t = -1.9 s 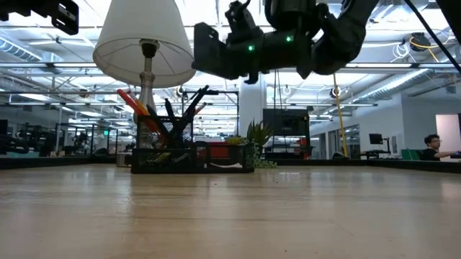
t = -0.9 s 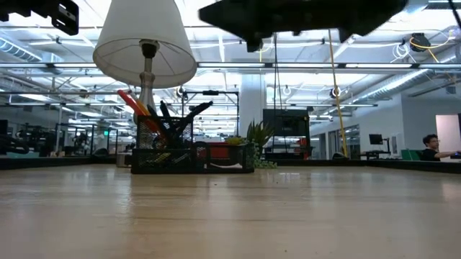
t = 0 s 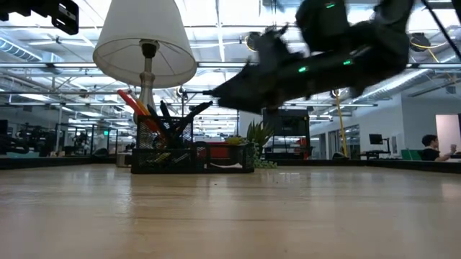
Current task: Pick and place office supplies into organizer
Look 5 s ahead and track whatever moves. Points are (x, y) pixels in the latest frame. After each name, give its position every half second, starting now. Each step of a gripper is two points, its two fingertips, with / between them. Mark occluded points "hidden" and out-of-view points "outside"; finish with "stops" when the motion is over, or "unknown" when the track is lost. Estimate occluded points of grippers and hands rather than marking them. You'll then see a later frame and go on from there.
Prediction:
robot's left gripper: outside outside outside outside outside outside outside (86, 4)/outside (107, 53)/(102, 49) (99, 35)/(94, 31) (99, 39)/(94, 35)
robot's right gripper: (216, 91)/(222, 100) (199, 105)/(199, 105) (197, 107)/(197, 107) (220, 67)/(220, 67) (293, 41)/(293, 41) (322, 46)/(322, 46) (342, 60)/(342, 60) (343, 63)/(343, 63) (338, 65)/(338, 65) stops

